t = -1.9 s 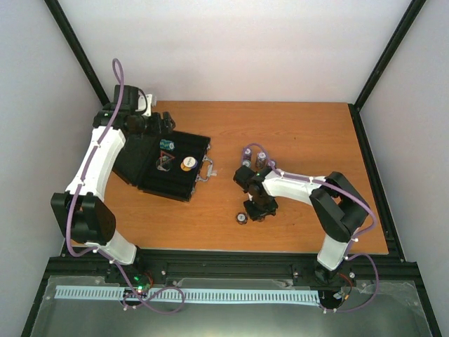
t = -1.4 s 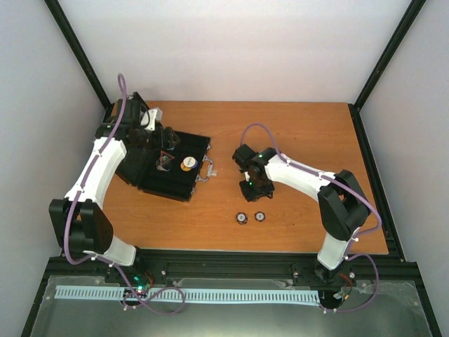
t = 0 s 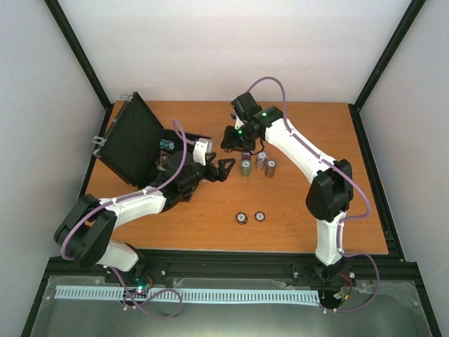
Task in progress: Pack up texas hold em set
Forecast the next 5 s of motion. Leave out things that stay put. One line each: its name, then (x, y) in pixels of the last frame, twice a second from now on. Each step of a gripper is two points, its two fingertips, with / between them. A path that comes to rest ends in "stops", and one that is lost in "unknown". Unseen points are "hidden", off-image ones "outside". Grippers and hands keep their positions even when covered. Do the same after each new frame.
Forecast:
short brown chip stack: (227, 150) hidden hidden hidden hidden hidden hidden (227, 125) (215, 132) (191, 140) hidden
robot's left gripper: (216, 154)/(235, 160) (214, 146)/(234, 148) (218, 137)/(237, 138) (224, 128)/(238, 129) (234, 123)/(237, 124) (235, 125)/(238, 126) (235, 123)/(237, 124) (228, 121)/(230, 122) (219, 136)/(222, 137) (185, 145)/(188, 145) (182, 149)/(184, 149)
robot's right gripper: (223, 147)/(233, 149) (221, 145)/(230, 148) (224, 137)/(234, 140) (224, 130)/(233, 133) (227, 125)/(236, 128) (228, 126)/(237, 130) (225, 124)/(239, 130) (221, 112)/(242, 121) (231, 101)/(251, 111) (238, 117)/(260, 125) (241, 123)/(262, 131)

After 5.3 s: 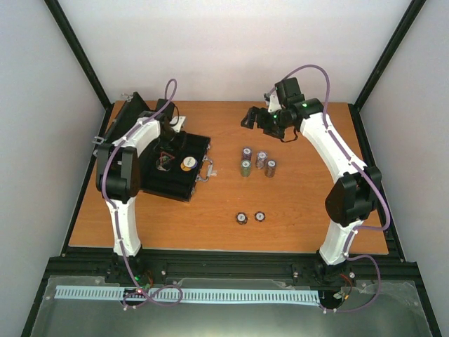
robot's left gripper: (181, 147)/(184, 147) (180, 146)/(183, 147) (181, 150)/(183, 151) (177, 150)/(180, 150) (176, 150)/(179, 150) (172, 149)/(175, 150) (168, 149)/(178, 150) (166, 149)/(179, 150) (166, 149)/(178, 150) (165, 146)/(178, 147) (159, 133)/(176, 134)
robot's right gripper: (242, 124)/(264, 132) (243, 125)/(264, 133) (243, 128)/(265, 137) (243, 130)/(264, 139) (243, 134)/(264, 143) (243, 137)/(264, 145) (244, 139)/(265, 147) (244, 140)/(265, 148) (244, 140)/(265, 149) (244, 140)/(265, 148) (247, 143)/(269, 149)

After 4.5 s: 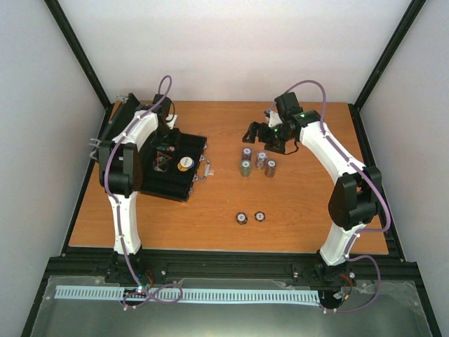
short brown chip stack: (260, 216) (260, 216) (260, 216) (260, 216) (260, 216) (260, 216) (261, 216) (261, 216) hidden hidden (269, 211)
robot's left gripper: (164, 146)/(177, 146) (159, 131)/(176, 132) (159, 115)/(183, 113) (160, 122)/(183, 116) (159, 124)/(182, 118) (157, 124)/(181, 119) (156, 126)/(180, 122) stops
robot's right gripper: (244, 140)/(265, 148) (247, 144)/(269, 150) (251, 191)/(275, 189) (256, 216)/(278, 211) (253, 218)/(273, 212) (254, 215)/(268, 212) (253, 216)/(267, 212) (254, 217)/(268, 213) (256, 219)/(267, 215) (259, 217)/(269, 214) (249, 211)/(274, 203)

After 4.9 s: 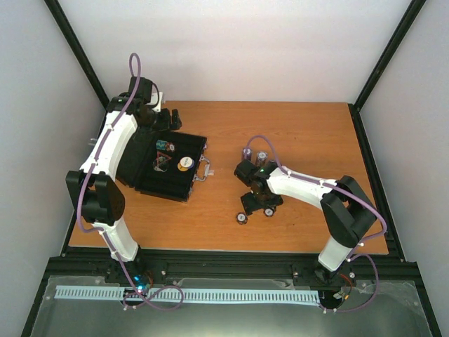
short brown chip stack: (269, 211) (269, 211) (269, 211) (269, 211) (271, 210) (276, 208) stops
robot's right gripper: (250, 211)/(272, 204) (259, 211)/(282, 206) (258, 214)/(278, 210) (261, 213)/(277, 210) (264, 213)/(276, 210) (266, 213)/(276, 211) (259, 205)/(279, 200) (266, 207)/(290, 204) (271, 208)/(287, 206) (273, 207)/(286, 206) (271, 207)/(282, 206)

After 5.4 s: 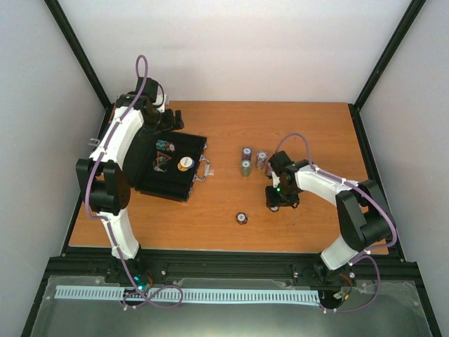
short brown chip stack: (274, 207) (274, 207) (274, 207) (274, 207) (274, 207) (274, 207) (270, 202) (258, 186) (235, 167) (212, 147) (194, 144)
robot's left gripper: (159, 131)/(183, 126) (160, 131)/(183, 127) (160, 133)/(183, 128) (160, 133)/(183, 128) (159, 133)/(182, 129) (158, 133)/(182, 130) (157, 133)/(181, 130) (156, 133)/(180, 130) (153, 130)/(178, 127) (147, 128)/(173, 123) (144, 135)/(170, 129)
robot's right gripper: (268, 205)/(278, 205) (262, 205)/(287, 203) (268, 207)/(286, 206) (266, 209)/(283, 206) (268, 208)/(279, 207) (268, 208)/(278, 206) (264, 202)/(274, 201) (253, 183)/(263, 182) (231, 162)/(240, 162) (207, 146)/(215, 146) (189, 142)/(196, 142)

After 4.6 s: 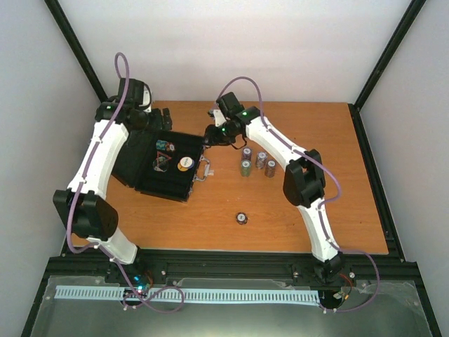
short brown chip stack: (207, 145) (191, 144) (182, 145) hidden (166, 157) stops
robot's left gripper: (145, 128)/(171, 123) (143, 135)/(170, 130) (147, 139)/(172, 133) (150, 142)/(175, 135) (152, 145)/(176, 138) (153, 148)/(177, 142) (157, 153)/(177, 145) (156, 155)/(172, 149) (156, 154)/(172, 150) (159, 152)/(173, 150) (159, 152)/(173, 150)
robot's right gripper: (203, 144)/(211, 144) (186, 142)/(193, 142) (179, 144)/(185, 144) (176, 141)/(182, 142) (176, 142)/(181, 142) (178, 140)/(189, 140) (192, 128)/(210, 125) (226, 139)/(244, 138) (235, 144)/(253, 143) (236, 147)/(254, 146) (238, 148)/(256, 148)

